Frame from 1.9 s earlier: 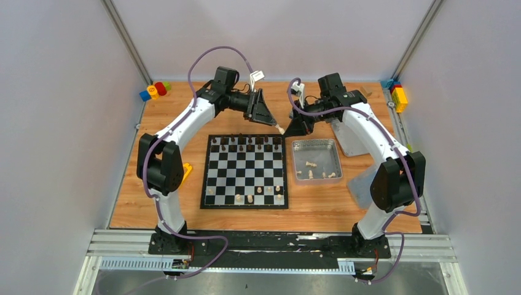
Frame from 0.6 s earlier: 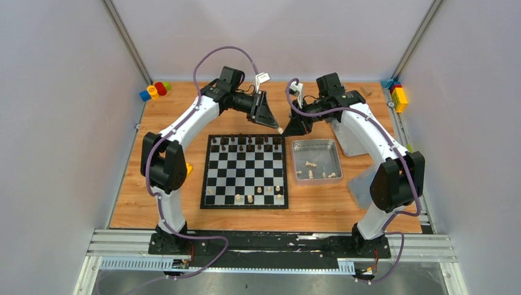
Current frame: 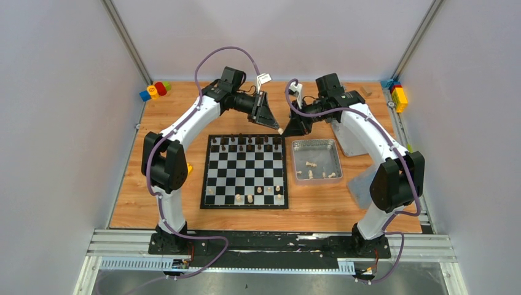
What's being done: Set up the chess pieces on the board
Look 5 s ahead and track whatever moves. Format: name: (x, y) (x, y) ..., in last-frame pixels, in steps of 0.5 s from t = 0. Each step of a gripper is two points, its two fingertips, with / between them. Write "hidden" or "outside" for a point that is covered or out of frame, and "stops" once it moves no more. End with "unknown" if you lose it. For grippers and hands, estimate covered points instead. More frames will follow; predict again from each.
light wooden chess piece: (280, 130) (260, 137) hidden hidden hidden hidden hidden hidden hidden (209, 199) (209, 199)
robot's left gripper: (279, 127)/(279, 127) (266, 129)/(267, 129) (227, 160)/(228, 162) (209, 187)/(210, 189) (211, 192)/(211, 195) (211, 198)/(210, 201) (211, 200)/(210, 202) (211, 198)/(210, 200) (210, 195)/(210, 204) (215, 173)/(216, 186) (239, 151)/(242, 163)
robot's right gripper: (283, 135)/(283, 134) (289, 144)/(290, 143) (291, 151)/(291, 150) (292, 153)/(292, 152) (292, 154)/(293, 153) (292, 155)/(293, 154) (292, 156)/(292, 155) (292, 156)/(292, 155) (291, 156)/(292, 155) (290, 158)/(290, 157) (295, 157)/(296, 156)

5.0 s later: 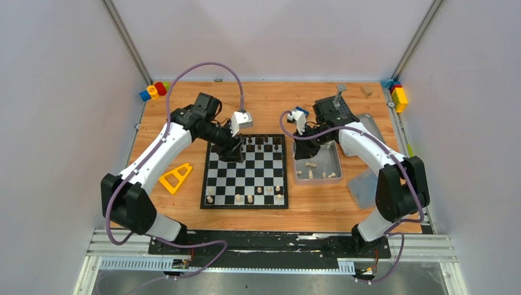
robot's left gripper: (241, 150)/(244, 162) (225, 144)/(232, 150) (203, 151)/(213, 158) (205, 153)/(215, 160) (231, 149)/(236, 151) (241, 151)/(245, 150) (243, 151)/(246, 149) stops
robot's right gripper: (296, 158)/(296, 156) (275, 166)/(276, 164) (258, 171)/(258, 170) (256, 172)/(257, 170) (250, 160)/(250, 158) (246, 155)/(247, 153) (246, 154)/(247, 153) (246, 154)/(247, 153) (246, 154)/(247, 152) (248, 153)/(249, 150) (248, 152)/(252, 144)

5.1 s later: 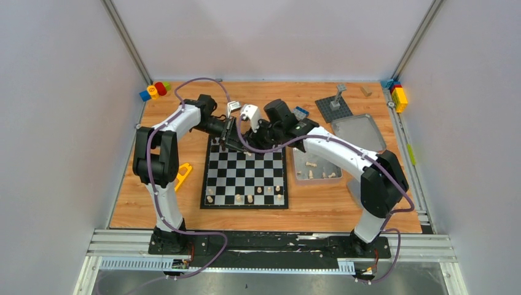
light wooden pawn: (247, 153) (251, 137) (257, 123) (260, 123) (260, 124) (260, 125) (261, 127) (263, 130) (257, 145) (243, 161) hidden
robot's left gripper: (247, 151)/(248, 150) (249, 133)/(250, 134) (256, 121)/(256, 121) (258, 120)/(258, 120) (259, 122)/(259, 122) (259, 122)/(259, 123) (259, 123)/(259, 124) (256, 125)/(259, 130) (222, 120)/(231, 126) (178, 128)/(192, 129) (173, 129)/(188, 129)
robot's right gripper: (250, 149)/(254, 142) (269, 126)/(272, 121) (263, 128)/(264, 126) (262, 127)/(262, 126) (262, 126)/(262, 126) (262, 125)/(262, 125) (263, 125)/(263, 124) (267, 129)/(267, 128) (264, 144)/(264, 143) (241, 172)/(241, 169) (250, 184)/(250, 181)

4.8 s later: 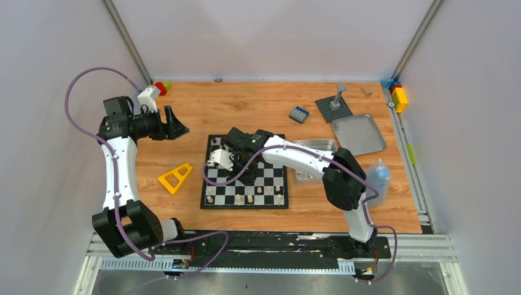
robot's left gripper: (173, 129)/(188, 129) (173, 129)/(188, 129) (173, 129)/(189, 129) (173, 129)/(189, 129) (173, 129)/(189, 129) (174, 129)/(189, 129) (174, 128)/(190, 129) (180, 126)/(194, 129) (189, 125)/(201, 131) stops
robot's right gripper: (246, 183)/(247, 180) (251, 184)/(252, 182) (252, 189)/(252, 186) (252, 190)/(252, 187) (252, 191)/(252, 187) (251, 191)/(251, 185) (251, 186)/(252, 178) (279, 152)/(283, 144) (313, 161)/(319, 156) (313, 164)/(318, 159) (313, 166)/(316, 161)

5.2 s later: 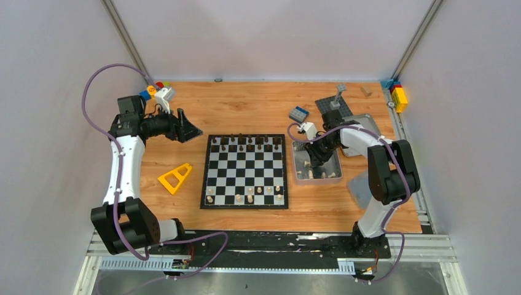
tall light wooden chess piece: (309, 164) (309, 164) (309, 163) (291, 149) (271, 140) (266, 140) (267, 140) (269, 135) (272, 121) stops
robot's left gripper: (191, 127)/(203, 132) (192, 129)/(203, 133) (193, 129)/(204, 133) (226, 129)/(232, 134) (256, 133)/(259, 134) (263, 140)/(265, 140) (265, 141)/(265, 140) (267, 134)/(267, 134) (270, 120)/(270, 120) (273, 119)/(273, 119) (274, 119)/(274, 119)
robot's right gripper: (311, 166)/(314, 162) (310, 166)/(313, 162) (311, 165)/(312, 163) (292, 146)/(293, 144) (269, 145)/(270, 143) (266, 143)/(267, 141) (267, 143)/(267, 141) (275, 122)/(280, 114) (279, 120)/(281, 116) stops

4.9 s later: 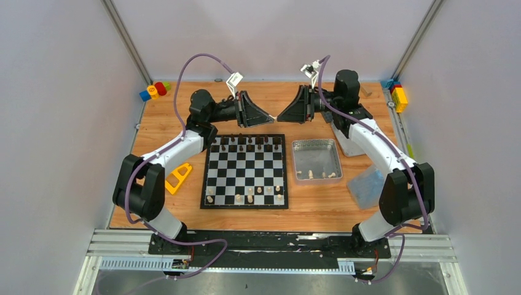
tall light wooden chess piece: (274, 118) (274, 118) (274, 121) (274, 144) (254, 173) (242, 190) hidden hidden hidden hidden hidden
robot's left gripper: (274, 119)/(274, 119) (274, 118)/(274, 119) (270, 124)/(273, 132) (235, 124)/(245, 139) (189, 122)/(208, 130) (174, 123)/(195, 128) stops
robot's right gripper: (277, 118)/(277, 117) (277, 118)/(277, 118) (278, 121)/(278, 120) (278, 149)/(279, 147) (261, 175)/(261, 172) (248, 188)/(247, 185) (264, 192)/(264, 190) (264, 193)/(264, 191) (262, 195)/(262, 193) stops

